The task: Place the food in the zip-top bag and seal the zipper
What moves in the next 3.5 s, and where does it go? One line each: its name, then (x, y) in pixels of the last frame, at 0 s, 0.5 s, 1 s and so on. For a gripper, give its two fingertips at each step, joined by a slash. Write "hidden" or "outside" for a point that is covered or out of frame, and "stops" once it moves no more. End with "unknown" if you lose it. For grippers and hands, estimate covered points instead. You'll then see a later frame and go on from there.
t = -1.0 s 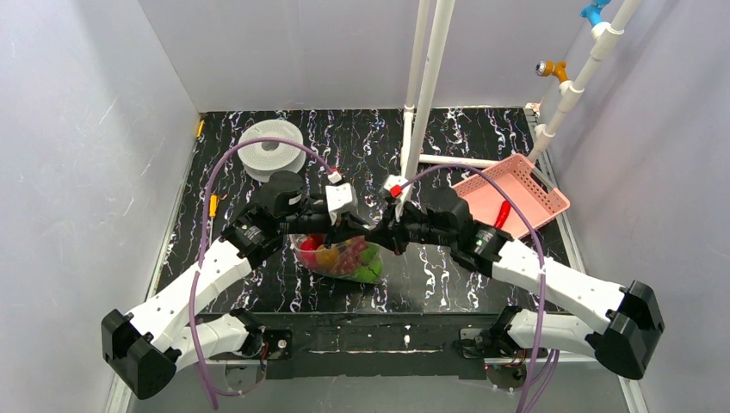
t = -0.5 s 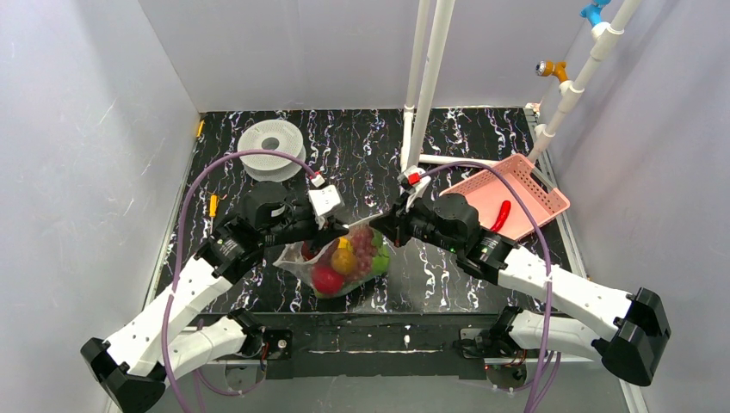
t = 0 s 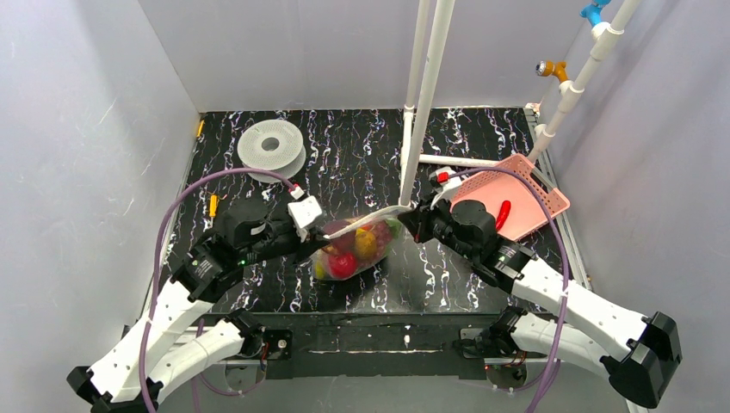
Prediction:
clear zip-top bag of toy food: (356, 245) (365, 252) (362, 254) (342, 254) (324, 243) stops
robot's left gripper: (329, 236)/(329, 238) (320, 246)/(321, 247) (314, 250)/(319, 257) (286, 218)/(311, 249) (257, 205)/(290, 232) (255, 205)/(288, 231) (255, 199)/(290, 225) (222, 189)/(264, 209)
robot's right gripper: (401, 213)/(401, 213) (413, 217)/(413, 217) (407, 220)/(407, 220) (363, 209)/(363, 209) (341, 200)/(341, 200) (351, 219)/(351, 219) (354, 208)/(380, 196) (424, 188)/(463, 174)

